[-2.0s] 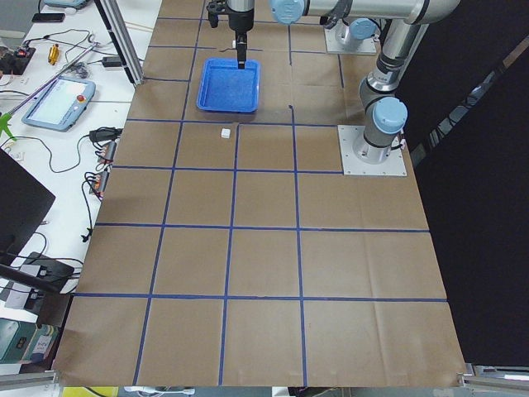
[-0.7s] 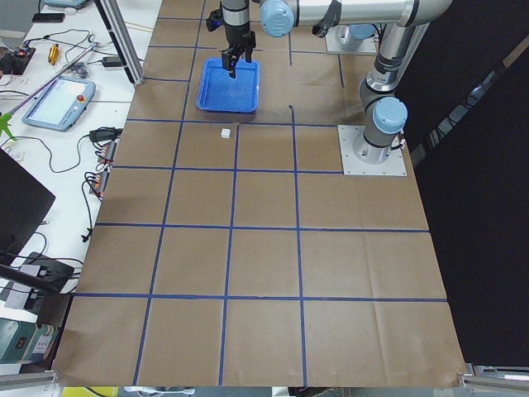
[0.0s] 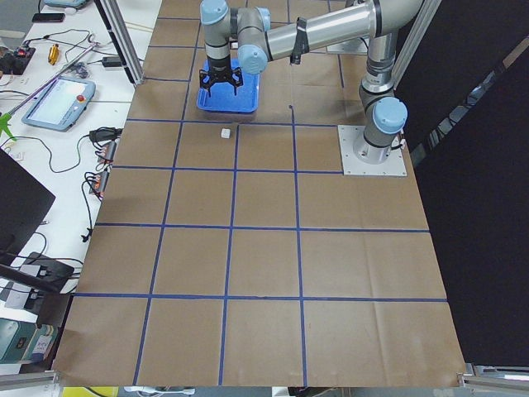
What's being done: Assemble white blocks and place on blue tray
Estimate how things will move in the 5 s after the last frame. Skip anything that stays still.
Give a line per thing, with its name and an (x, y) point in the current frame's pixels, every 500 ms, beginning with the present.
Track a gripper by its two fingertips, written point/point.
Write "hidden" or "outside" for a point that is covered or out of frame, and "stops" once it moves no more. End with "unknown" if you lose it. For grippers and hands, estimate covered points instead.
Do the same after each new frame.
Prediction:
small white block: (226, 133) (226, 133) (226, 133) (226, 133) (223, 129) (221, 125) (222, 115) (227, 93) (231, 88) stops
robot's left gripper: (211, 97)/(234, 95) (205, 115)/(227, 116) (210, 129)/(231, 129) (215, 136)/(234, 135) (217, 136)/(232, 136) (220, 134)/(228, 134) (217, 114)/(225, 115) (223, 91)/(231, 92) (229, 91)/(236, 91) (228, 90)/(237, 91) (218, 77)/(238, 79)
robot's right gripper: outside outside outside (246, 9)/(228, 10) (245, 29)/(228, 28) (248, 37)/(231, 37) (251, 43)/(234, 43) (250, 42)/(233, 42) (248, 43)/(233, 43) (243, 45)/(237, 45) (243, 44)/(236, 44)

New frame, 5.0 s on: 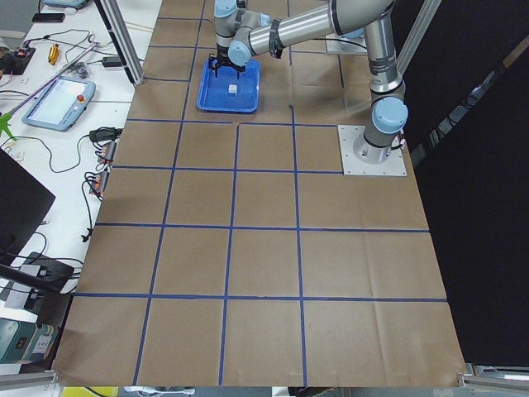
small white block: hidden hidden (231, 32) (232, 45) (232, 56) (232, 67) (231, 78) (233, 80) stops
robot's left gripper: (218, 77)/(238, 79) (224, 49)/(246, 48) (240, 39)/(261, 31) (230, 49)/(243, 37) (232, 56)/(237, 41) (230, 56)/(234, 41) (234, 54)/(237, 39) stops
robot's right gripper: (243, 44)/(236, 44) (236, 37)/(230, 36) (236, 33)/(229, 33) (238, 43)/(231, 43) (238, 58)/(231, 58) (238, 72)/(231, 71) (236, 78)/(229, 77) (238, 81)/(231, 80) (239, 83)/(232, 82) stops

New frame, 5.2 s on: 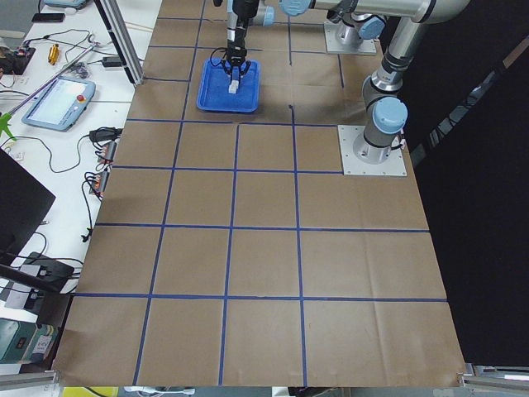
robot's right gripper: (240, 84)/(233, 84) (239, 84)/(232, 84) (238, 84)/(231, 84) (238, 84)/(231, 84) (243, 84)/(228, 83) (244, 83)/(226, 81) (243, 78)/(225, 76) (246, 55)/(228, 53) (249, 27)/(234, 21) (247, 3)/outside outside

